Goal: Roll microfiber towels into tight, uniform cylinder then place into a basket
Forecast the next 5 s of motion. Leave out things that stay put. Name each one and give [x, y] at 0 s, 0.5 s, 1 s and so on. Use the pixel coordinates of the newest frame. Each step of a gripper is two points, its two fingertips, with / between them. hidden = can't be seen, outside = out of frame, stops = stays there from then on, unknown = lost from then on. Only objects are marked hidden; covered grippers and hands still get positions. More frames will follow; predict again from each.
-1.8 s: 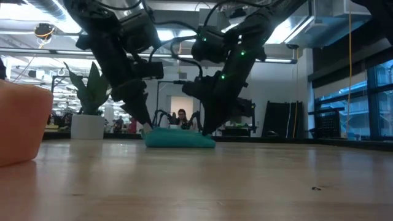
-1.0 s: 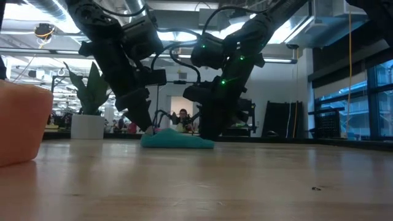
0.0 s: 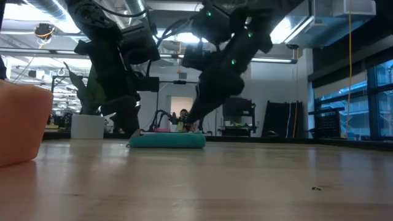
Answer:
teal microfiber towel: [167, 141] [167, 141] [167, 141] [166, 141] [163, 141] [162, 141] [162, 142] [161, 142] [158, 142] [163, 137] [173, 136]
robot's left gripper: [139, 139]/[139, 141] [139, 139]/[139, 141] [139, 139]/[139, 141] [139, 139]/[139, 141] [134, 122]/[133, 122] [131, 113]/[127, 113] [131, 136]/[127, 138] [127, 149]/[124, 152] [112, 150]/[112, 150] [102, 131]/[102, 131] [130, 121]/[130, 121]
robot's right gripper: [188, 121]/[188, 120] [193, 143]/[193, 138] [193, 149]/[194, 145] [195, 148]/[196, 147] [192, 149]/[192, 149] [188, 142]/[188, 142] [188, 141]/[188, 141] [187, 140]/[187, 140] [187, 139]/[187, 139] [183, 118]/[183, 118] [203, 127]/[203, 127]

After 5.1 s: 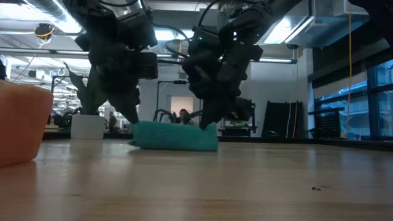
teal microfiber towel: [175, 136] [177, 133] [190, 139] [193, 135] [195, 131] [198, 134] [200, 135] [200, 136] [201, 136] [204, 137] [206, 138]
robot's left gripper: [135, 122]/[135, 122] [106, 110]/[106, 110] [132, 123]/[132, 123] [158, 121]/[158, 121] [153, 120]/[153, 120] [150, 127]/[150, 127] [158, 120]/[158, 120] [174, 115]/[174, 115] [174, 126]/[174, 126] [179, 125]/[179, 125] [183, 126]/[183, 126]
robot's right gripper: [205, 130]/[205, 130] [213, 117]/[213, 117] [222, 127]/[222, 127] [223, 123]/[223, 123] [222, 107]/[223, 108] [221, 123]/[221, 124] [221, 126]/[221, 127] [221, 125]/[221, 126] [221, 124]/[221, 124] [224, 129]/[224, 129] [227, 134]/[227, 134]

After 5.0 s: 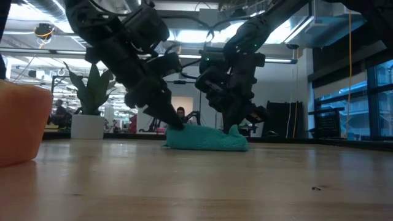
teal microfiber towel: [206, 138] [208, 140] [210, 141] [210, 141] [209, 141] [200, 141] [195, 142] [178, 139] stops
robot's left gripper: [183, 126]/[183, 126] [187, 135]/[187, 135] [186, 141]/[186, 141] [184, 145]/[184, 145] [183, 146]/[183, 146] [178, 142]/[178, 142] [162, 134]/[162, 134] [163, 121]/[163, 121] [161, 123]/[161, 123] [161, 125]/[161, 125] [137, 112]/[137, 112]
robot's right gripper: [227, 134]/[227, 134] [229, 136]/[229, 137] [230, 140]/[230, 141] [230, 141]/[230, 141] [225, 144]/[226, 144] [221, 146]/[221, 146] [217, 146]/[218, 146] [202, 131]/[202, 131] [197, 125]/[204, 131] [196, 107]/[202, 114] [204, 98]/[201, 102]

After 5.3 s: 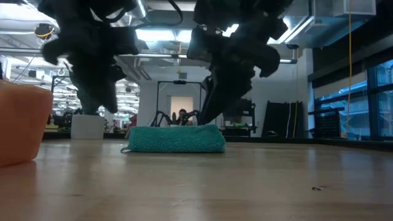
teal microfiber towel: [177, 139] [175, 140] [174, 141] [174, 141] [178, 139] [188, 129] [200, 133] stops
robot's left gripper: [116, 111]/[116, 111] [91, 115]/[91, 115] [87, 115]/[87, 115] [86, 115]/[86, 115] [86, 115]/[86, 115] [86, 115]/[86, 115] [92, 113]/[92, 113] [141, 118]/[141, 118] [157, 109]/[155, 109] [163, 122]/[161, 123] [160, 137]/[158, 137]
robot's right gripper: [205, 121]/[201, 122] [197, 128]/[194, 128] [198, 154]/[195, 152] [198, 155]/[198, 155] [193, 141]/[193, 141] [197, 108]/[197, 108] [212, 122]/[212, 122] [209, 121]/[209, 122] stops

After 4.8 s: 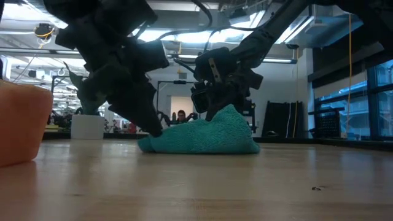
teal microfiber towel: [203, 135] [197, 134] [193, 132] [190, 130] [195, 128] [192, 129] [200, 127] [211, 125] [222, 123] [233, 125] [244, 126]
robot's left gripper: [162, 133]/[160, 134] [151, 140]/[151, 140] [138, 118]/[138, 118] [146, 115]/[146, 115] [146, 113]/[146, 113] [139, 113]/[139, 113] [155, 106]/[154, 106] [158, 107]/[158, 107] [159, 102]/[159, 102] [156, 102]/[156, 102] [138, 91]/[138, 91]
robot's right gripper: [208, 121]/[208, 121] [201, 117]/[201, 118] [185, 111]/[185, 112] [201, 115]/[202, 115] [203, 98]/[203, 98] [202, 106]/[202, 106] [213, 109]/[213, 109] [223, 119]/[224, 119] [234, 93]/[234, 93] [243, 121]/[244, 121] [238, 96]/[239, 96]

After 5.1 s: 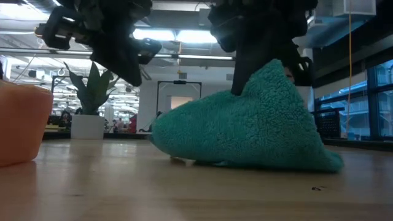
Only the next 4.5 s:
teal microfiber towel: [246, 126] [262, 131] [276, 134] [286, 143] [304, 151] [304, 151] [291, 148] [287, 148] stops
robot's left gripper: [137, 85]/[137, 85] [119, 87]/[119, 87] [115, 89]/[115, 89] [115, 89]/[115, 89] [115, 90]/[115, 90] [115, 90]/[115, 90] [114, 90]/[114, 90] [116, 90]/[116, 90] [135, 85]/[135, 85] [147, 78]/[147, 78]
robot's right gripper: [239, 95]/[239, 95] [233, 100]/[234, 100] [254, 100]/[254, 101] [268, 120]/[270, 122] [299, 148]/[301, 149] [294, 142]/[308, 155] [262, 116]/[279, 134] [213, 29]/[224, 52] [279, 41]/[296, 78] outside

